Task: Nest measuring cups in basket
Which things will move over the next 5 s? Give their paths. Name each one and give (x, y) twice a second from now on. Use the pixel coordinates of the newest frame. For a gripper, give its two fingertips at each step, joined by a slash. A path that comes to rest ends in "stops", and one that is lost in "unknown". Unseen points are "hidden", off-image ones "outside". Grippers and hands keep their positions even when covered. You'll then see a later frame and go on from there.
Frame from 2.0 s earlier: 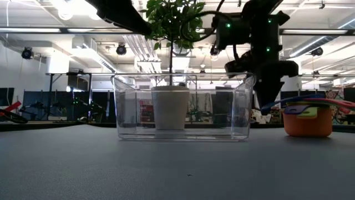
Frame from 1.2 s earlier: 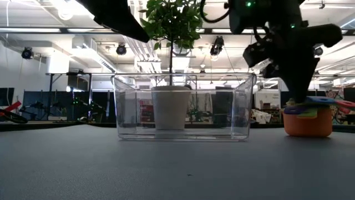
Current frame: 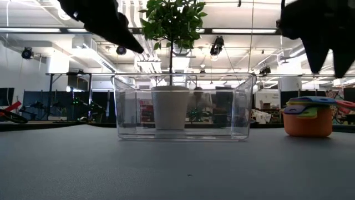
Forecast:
orange measuring cup: (308, 122) (307, 122) (303, 122) (296, 122) (295, 122) (293, 122) (287, 121) (291, 118) (288, 119) (278, 122) (278, 122)
green measuring cup: (307, 117) (306, 117) (301, 117) (293, 117) (292, 117) (290, 117) (284, 117) (292, 113) (291, 114) (281, 117) (280, 117)
purple measuring cup: (303, 113) (302, 113) (297, 113) (289, 113) (288, 113) (286, 113) (281, 113) (291, 110) (290, 111) (279, 114) (280, 113)
yellow measuring cup: (308, 108) (308, 108) (306, 109) (300, 110) (299, 110) (297, 110) (291, 109) (297, 106) (295, 106) (285, 108) (285, 109)
teal measuring cup: (314, 106) (313, 106) (310, 106) (302, 107) (300, 107) (298, 107) (292, 106) (299, 104) (299, 102) (288, 104) (286, 107)
red measuring cup: (321, 103) (319, 103) (317, 104) (305, 104) (303, 104) (302, 104) (296, 103) (302, 101) (298, 98) (287, 99) (288, 105)
blue measuring cup: (313, 101) (311, 101) (307, 101) (295, 102) (293, 102) (292, 102) (288, 101) (299, 98) (298, 93) (285, 95) (282, 102)
robot's left gripper: (142, 51)/(139, 49) (138, 51)/(134, 49) (138, 50)/(133, 49) (142, 43)/(138, 39) (141, 43)/(137, 39) (141, 43)/(137, 39) (141, 43)/(137, 39) (141, 43)/(137, 39) (143, 41)/(138, 37) stops
robot's right gripper: (317, 72)/(340, 77) (309, 89)/(344, 97) (291, 103)/(328, 115) (279, 98)/(316, 111) (293, 91)/(333, 100) (288, 112)/(325, 119) (293, 116)/(303, 118) (317, 121)/(318, 121) (291, 106)/(291, 106) (275, 91)/(278, 93) (276, 90)/(287, 93)

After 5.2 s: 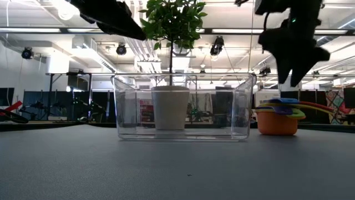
orange measuring cup: (278, 122) (278, 122) (278, 122) (273, 122) (273, 122) (273, 122) (273, 122) (273, 122) (272, 121) (269, 121) (266, 121)
green measuring cup: (280, 117) (280, 117) (280, 117) (271, 117) (271, 117) (271, 117) (271, 117) (271, 117) (270, 117) (267, 117) (264, 117)
purple measuring cup: (280, 113) (280, 113) (280, 113) (270, 114) (270, 114) (270, 114) (270, 114) (270, 114) (268, 114) (265, 114) (263, 114)
yellow measuring cup: (285, 109) (285, 109) (285, 109) (277, 111) (277, 111) (277, 111) (277, 111) (277, 111) (273, 111) (267, 111) (263, 111)
teal measuring cup: (286, 107) (286, 107) (286, 107) (277, 108) (277, 108) (277, 108) (277, 108) (277, 108) (272, 108) (266, 108) (263, 108)
red measuring cup: (288, 105) (288, 105) (288, 105) (280, 106) (280, 106) (280, 106) (280, 106) (280, 106) (272, 106) (266, 106) (263, 106)
blue measuring cup: (282, 102) (282, 102) (282, 102) (268, 103) (268, 103) (268, 103) (268, 103) (268, 103) (266, 103) (262, 104) (261, 103)
robot's left gripper: (144, 37)/(139, 32) (158, 21)/(156, 17) (159, 18)/(157, 16) (158, 19)/(157, 17) (153, 27)/(151, 25) (156, 19)/(155, 17) (159, 13)/(158, 10) (164, 6)/(163, 2) stops
robot's right gripper: (282, 84)/(292, 87) (299, 83)/(305, 84) (316, 109)/(329, 107) (299, 112)/(312, 113) (279, 58)/(269, 58) (296, 73)/(275, 71) (308, 89)/(272, 84) (301, 103)/(262, 96) (285, 108)/(249, 98) (266, 110)/(240, 100) (250, 108)/(233, 102)

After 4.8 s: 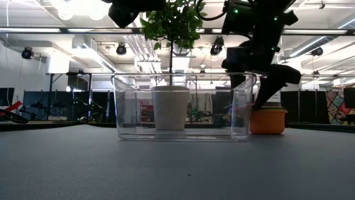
orange measuring cup: (266, 121) (266, 121) (270, 117) (280, 117) (294, 121) (294, 121) (294, 121) (294, 121) (294, 121) (294, 121) (297, 120)
green measuring cup: (264, 117) (264, 117) (268, 114) (277, 113) (291, 116) (291, 116) (291, 116) (291, 116) (291, 116) (292, 116) (295, 115)
purple measuring cup: (263, 114) (263, 114) (266, 112) (275, 111) (289, 113) (289, 113) (289, 113) (289, 113) (289, 113) (290, 113) (293, 112)
yellow measuring cup: (263, 111) (263, 111) (264, 110) (274, 108) (288, 110) (288, 110) (288, 110) (288, 110) (288, 110) (289, 110) (292, 109)
teal measuring cup: (263, 108) (263, 108) hidden (273, 106) (287, 108) (287, 108) (287, 108) (287, 108) (287, 108) (287, 108) (290, 107)
red measuring cup: (263, 106) (263, 106) hidden (272, 104) (286, 106) (286, 106) (286, 106) (286, 106) (286, 106) (286, 106) (289, 105)
blue measuring cup: (261, 104) (262, 102) hidden (271, 103) (284, 104) (284, 104) (284, 104) (284, 104) (284, 104) (284, 104) (287, 103)
robot's left gripper: (164, 5)/(164, 2) (164, 5)/(164, 2) (163, 8)/(162, 4) (163, 8)/(162, 4) (162, 9)/(162, 5) (163, 8)/(162, 5) (162, 11)/(161, 8) (161, 13)/(160, 10) stops
robot's right gripper: (255, 109)/(233, 100) (249, 112)/(235, 107) (248, 125)/(234, 118) (255, 110)/(243, 105) (260, 67)/(254, 69) (265, 80)/(256, 80) (275, 103)/(263, 102) (276, 107)/(263, 106) (270, 113)/(262, 108) (271, 114)/(263, 109) (272, 113)/(268, 111)

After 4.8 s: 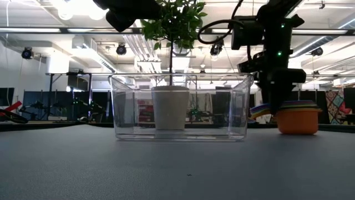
orange measuring cup: (295, 121) (301, 120) (307, 121) (307, 121) (308, 120) (311, 122) (311, 122) (313, 121) (308, 114) (286, 98) (261, 75)
green measuring cup: (293, 116) (298, 115) (304, 110) (304, 114) (305, 114) (308, 117) (308, 117) (311, 116) (307, 109) (287, 93) (263, 71)
purple measuring cup: (291, 112) (296, 112) (302, 107) (302, 110) (302, 111) (306, 113) (306, 113) (309, 113) (305, 106) (287, 90) (264, 69)
yellow measuring cup: (290, 109) (295, 109) (301, 104) (301, 107) (301, 108) (305, 110) (305, 110) (308, 110) (305, 103) (288, 87) (265, 67)
teal measuring cup: (288, 107) (293, 106) (300, 102) (300, 105) (300, 105) (304, 107) (304, 107) (307, 106) (305, 100) (288, 85) (266, 65)
red measuring cup: (287, 106) (292, 104) (298, 100) (298, 103) (299, 103) (303, 104) (303, 104) (306, 104) (305, 98) (289, 83) (267, 63)
blue measuring cup: (285, 104) (290, 103) (297, 98) (297, 101) (297, 101) (302, 102) (302, 102) (305, 102) (305, 96) (289, 82) (268, 62)
robot's left gripper: (160, 15)/(159, 12) (160, 15)/(159, 12) (160, 15)/(159, 12) (160, 15)/(159, 12) (160, 23)/(159, 20) (161, 26)/(160, 22) (160, 27)/(159, 23) (159, 28)/(158, 24) (158, 28)/(157, 24) (154, 32)/(152, 28) (151, 20)/(150, 16)
robot's right gripper: (272, 114)/(266, 110) (275, 112)/(271, 110) (280, 105)/(275, 105) (268, 106)/(265, 105) (273, 121)/(270, 117) (272, 107)/(275, 106) (278, 119)/(284, 116) (278, 126)/(283, 123) (280, 124)/(281, 123) (264, 95)/(265, 95) (238, 65)/(240, 67)

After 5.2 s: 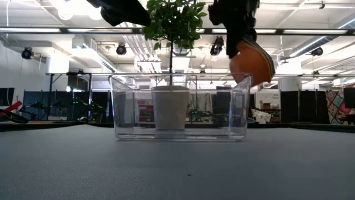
orange measuring cup: (250, 66) (300, 89) hidden hidden hidden hidden hidden hidden hidden hidden hidden
green measuring cup: (252, 62) (281, 88) (311, 115) (312, 116) (312, 116) (312, 116) (311, 116) (309, 116) (309, 116) (309, 119) (316, 99)
purple measuring cup: (254, 60) (273, 91) (297, 120) (300, 120) (300, 120) (300, 120) (299, 120) (297, 121) (297, 120) (304, 118) (315, 95)
yellow measuring cup: (256, 58) hidden hidden hidden hidden hidden hidden hidden hidden (304, 113) (312, 91)
teal measuring cup: (257, 56) hidden (337, 126) stops
red measuring cup: (258, 54) hidden (331, 127) stops
blue measuring cup: (259, 53) (270, 92) (289, 128) stops
robot's left gripper: (149, 22)/(148, 19) (139, 23)/(138, 19) (132, 20)/(131, 16) (150, 4)/outside outside outside outside stops
robot's right gripper: (230, 55)/(232, 58) (208, 40)/(208, 40) (229, 38)/(229, 38) (292, 31)/(292, 32) (319, 76)/(318, 79) (282, 86)/(283, 92) (303, 86)/(301, 94) (310, 103)/(309, 110) (310, 102)/(308, 110) (314, 114)/(314, 114) (326, 95)/(325, 95)

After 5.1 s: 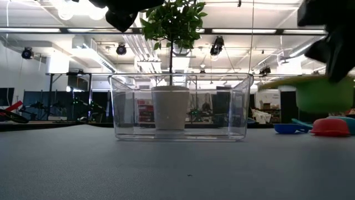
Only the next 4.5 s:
green measuring cup: (318, 93) (349, 32) hidden hidden hidden (351, 107) (346, 108) (343, 109) (347, 119) hidden
purple measuring cup: (317, 90) (348, 30) hidden hidden hidden (351, 104) (345, 104) (342, 106) (341, 112) (343, 103)
yellow measuring cup: (314, 86) (345, 27) hidden (352, 99) (352, 99) (349, 100) (343, 100) (340, 103) (339, 103) (343, 94)
robot's left gripper: outside (164, 0)/outside outside outside outside outside (335, 57)/(347, 55) (332, 93)/(342, 94) (344, 110)/outside (344, 81)/outside
robot's right gripper: (332, 82)/(331, 82) outside outside outside outside outside outside outside outside outside

